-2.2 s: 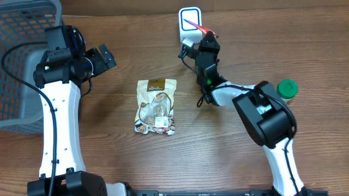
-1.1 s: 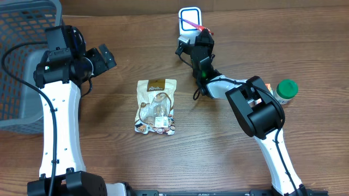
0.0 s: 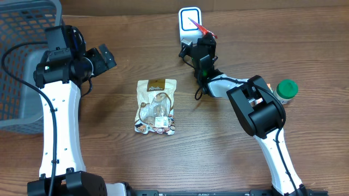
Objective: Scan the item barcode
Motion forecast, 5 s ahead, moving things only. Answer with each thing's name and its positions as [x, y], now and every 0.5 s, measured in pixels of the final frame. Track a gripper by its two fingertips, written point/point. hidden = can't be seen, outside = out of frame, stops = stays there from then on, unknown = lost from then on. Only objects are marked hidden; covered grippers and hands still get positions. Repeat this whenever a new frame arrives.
red stick packet: [203, 28] [201, 25] [201, 26] [210, 18] [227, 12] [235, 63] [237, 98] [237, 102] stops
robot's right gripper: [208, 37]/[208, 37] [207, 33]/[207, 33] [207, 40]/[207, 40] [208, 24]/[208, 24] [234, 22]/[234, 22] [242, 84]/[242, 84] [240, 109]/[240, 109] [231, 107]/[243, 104] [213, 97]/[222, 97] [193, 106]/[213, 105] [198, 107]/[217, 106]

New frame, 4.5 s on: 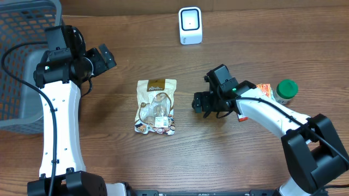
beige and brown snack pouch: [156, 107] [156, 107] [156, 107] [159, 107] [165, 109] [172, 110] [179, 111] [183, 112] [185, 111] [188, 111] [187, 113]
robot's left gripper: [87, 72]/[111, 57] [86, 67]/[110, 52] [128, 92]/[128, 92] [150, 108]/[150, 108] [169, 112]/[169, 112] [160, 115]/[160, 115] [160, 110]/[160, 110] [162, 112]/[165, 112] [162, 114]/[168, 114] [163, 129]/[170, 129] [163, 119]/[169, 119]
robot's right gripper: [193, 106]/[213, 105] [198, 107]/[217, 106] [198, 107]/[217, 106] [198, 107]/[217, 106] [198, 107]/[217, 106] [197, 108]/[216, 108] [197, 108]/[216, 108] [192, 101]/[213, 101] [191, 100]/[213, 101] [190, 99]/[212, 99] [194, 106]/[217, 107]

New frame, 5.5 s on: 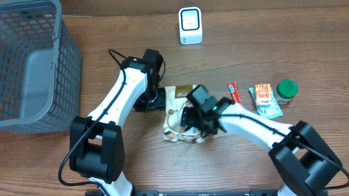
beige and brown snack pouch: [183, 113] [180, 113] [177, 113] [175, 114] [176, 114] [176, 114] [180, 114] [184, 112] [185, 100] [190, 94] [192, 90]
robot's left gripper: [148, 111]/[162, 110] [137, 113]/[153, 111] [148, 122]/[166, 118] [154, 127]/[168, 124] [158, 125]/[165, 124] [157, 126]/[168, 123] [160, 125]/[166, 124] [165, 118]/[171, 117] [169, 101]/[175, 100] [177, 97]/[181, 96] [177, 97]/[182, 96]
robot's right gripper: [181, 123]/[202, 127] [172, 127]/[193, 131] [187, 104]/[209, 109] [186, 102]/[207, 104] [186, 104]/[208, 105] [186, 105]/[208, 106] [186, 105]/[208, 105] [201, 96]/[218, 100] [200, 95]/[216, 99] [195, 86]/[204, 90] [195, 87]/[198, 88]

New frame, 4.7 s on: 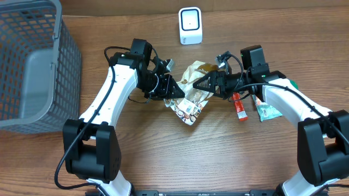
beige and brown snack pouch: [192, 91] [192, 88] [191, 84] [191, 86] [189, 85] [187, 75] [190, 47] [184, 23] [171, 10] [164, 3] [171, 2]
robot's left gripper: [177, 97]/[181, 96] [177, 97]/[182, 96] [173, 92]/[177, 92] [166, 88]/[178, 88] [144, 78]/[156, 74] [112, 80]/[127, 72] [108, 81]/[129, 70] stops
robot's right gripper: [193, 87]/[202, 91] [195, 86]/[197, 87] [196, 88]/[197, 88] [197, 89]/[197, 89] [195, 92]/[195, 92] [200, 79]/[200, 79] [206, 56]/[206, 56] [203, 25]/[203, 25] [185, 16]/[185, 16] [175, 13]/[175, 13] [178, 8]/[178, 8]

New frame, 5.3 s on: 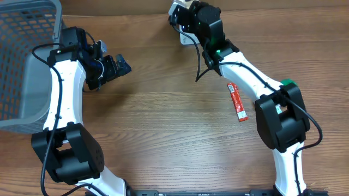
beige and brown snack pouch: [183, 1] [185, 2] [186, 3] [185, 3] [183, 3] [181, 3] [179, 3] hidden [210, 89] [209, 96] [209, 103]
robot's right gripper: [187, 2]/[187, 2] [184, 6]/[184, 6] [188, 7]/[188, 7] [188, 9]/[188, 9] [187, 12]/[187, 12] [184, 18]/[184, 18] [183, 8]/[183, 8] [196, 10]/[196, 10] [214, 90]/[214, 90] [216, 109]/[227, 103] [213, 96]/[225, 92]

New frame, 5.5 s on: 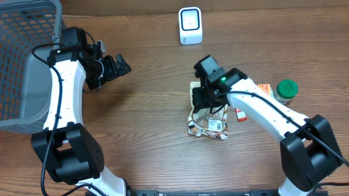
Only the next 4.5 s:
beige and brown snack pouch: [208, 111] [210, 108] [213, 106] [215, 105] stops
robot's right gripper: [193, 105]/[202, 104] [200, 118]/[208, 117] [206, 114]/[215, 112] [209, 110]/[218, 109] [219, 92]/[236, 92] [234, 87]/[261, 91] [234, 87]/[261, 91] [233, 87]/[261, 91] [248, 74]/[279, 81] [294, 90]/[326, 96]

